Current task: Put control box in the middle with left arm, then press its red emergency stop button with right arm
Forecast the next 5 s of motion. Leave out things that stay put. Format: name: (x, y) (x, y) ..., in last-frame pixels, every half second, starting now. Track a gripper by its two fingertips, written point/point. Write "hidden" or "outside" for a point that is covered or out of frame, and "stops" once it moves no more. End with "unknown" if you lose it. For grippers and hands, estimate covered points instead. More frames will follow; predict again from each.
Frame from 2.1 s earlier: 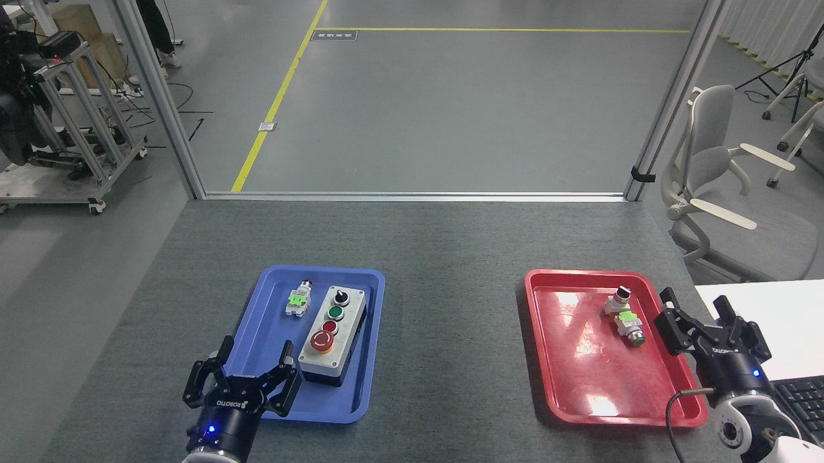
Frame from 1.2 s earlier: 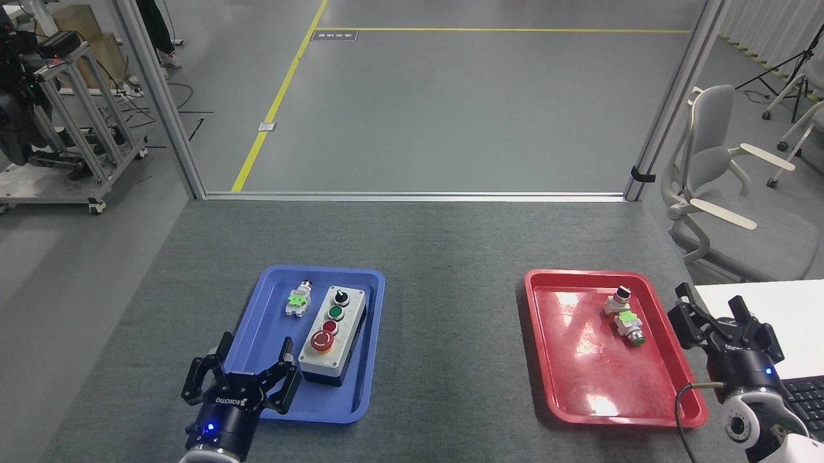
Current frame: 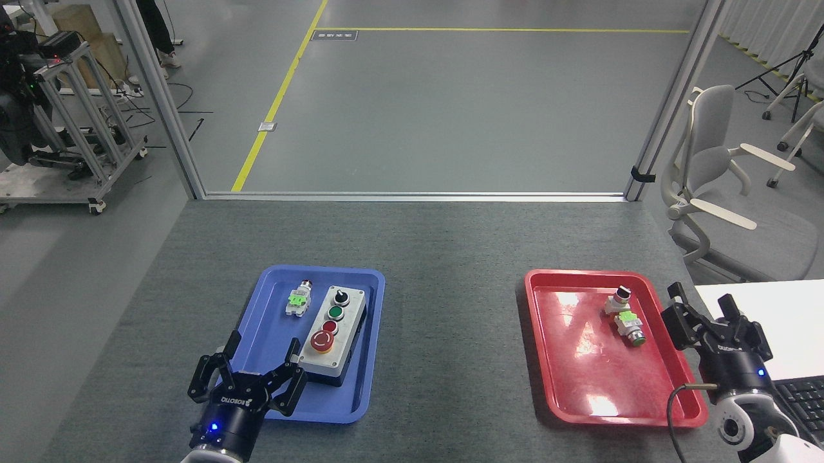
grey control box with buttons: (333, 334) (333, 334) (333, 334) (333, 334) (333, 334) (333, 334) (333, 334) (333, 334) (333, 331) (364, 305) (453, 320)
robot's left gripper: (236, 332)/(291, 337) (239, 340)/(293, 346) (239, 336)/(292, 342) (238, 341)/(291, 347) (253, 343)/(306, 351) (276, 342)/(325, 354) (282, 342)/(330, 354) (297, 344)/(343, 355) (312, 345)/(333, 348) (351, 320)/(353, 320) (447, 338)/(447, 339)
robot's right gripper: (723, 296)/(676, 286) (680, 283)/(636, 278) (672, 288)/(629, 283) (684, 296)/(639, 290) (687, 301)/(641, 295) (687, 301)/(642, 294) (689, 301)/(643, 294) (692, 300)/(646, 294) (693, 300)/(647, 293) stops

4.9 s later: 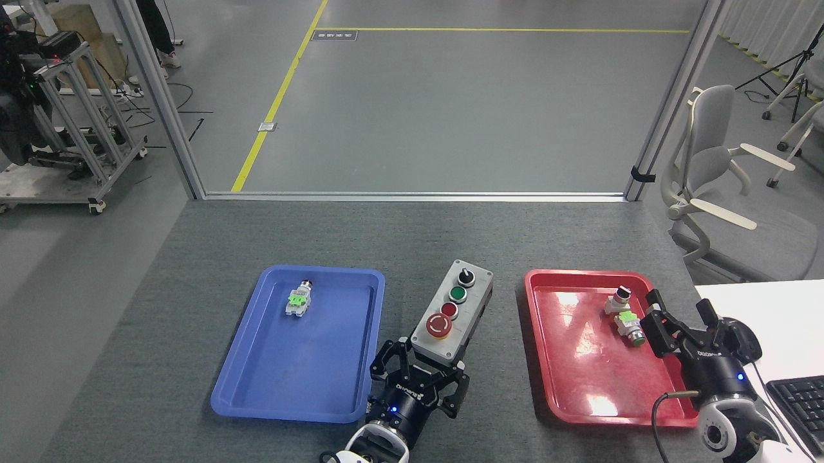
grey control box with buttons: (452, 315) (460, 346) (438, 346) (431, 345) (432, 344) (440, 352) stops
robot's left gripper: (438, 329)/(438, 330) (449, 359)/(449, 359) (423, 359)/(423, 359) (411, 357)/(430, 363) (397, 355)/(442, 369) (413, 360)/(462, 376) (325, 355)/(379, 362) (247, 350)/(303, 353) (172, 332)/(223, 339) (163, 336)/(213, 341) (152, 341)/(204, 342)
robot's right gripper: (700, 300)/(653, 293) (700, 300)/(653, 293) (699, 300)/(652, 293) (699, 301)/(653, 294) (702, 302)/(655, 294) (702, 303)/(656, 295) (682, 290)/(679, 289) (591, 252)/(591, 252) (470, 312)/(470, 312) (441, 343)/(441, 343) (429, 355)/(429, 355)

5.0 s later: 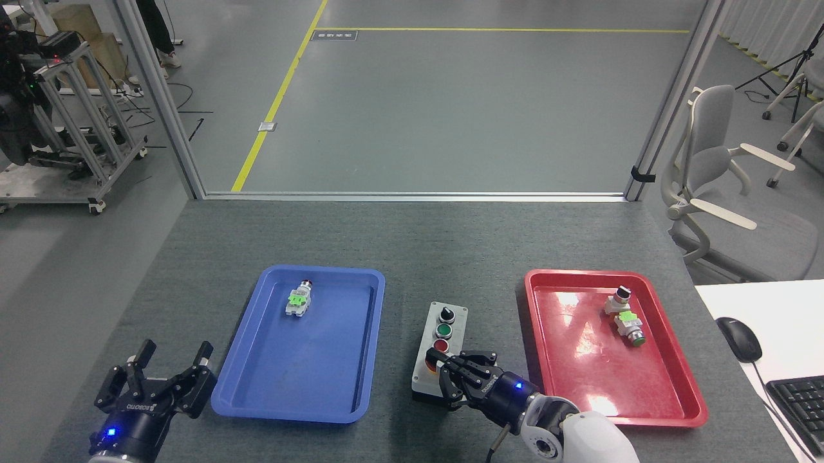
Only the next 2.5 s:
robot's left gripper: (151, 341)/(203, 342) (193, 337)/(244, 338) (211, 332)/(261, 332) (241, 338)/(289, 336) (245, 342)/(292, 340) unknown
robot's right gripper: (429, 355)/(429, 355) (430, 353)/(430, 353) (450, 347)/(418, 371) (573, 263)/(530, 268) (660, 310)/(611, 305) unknown

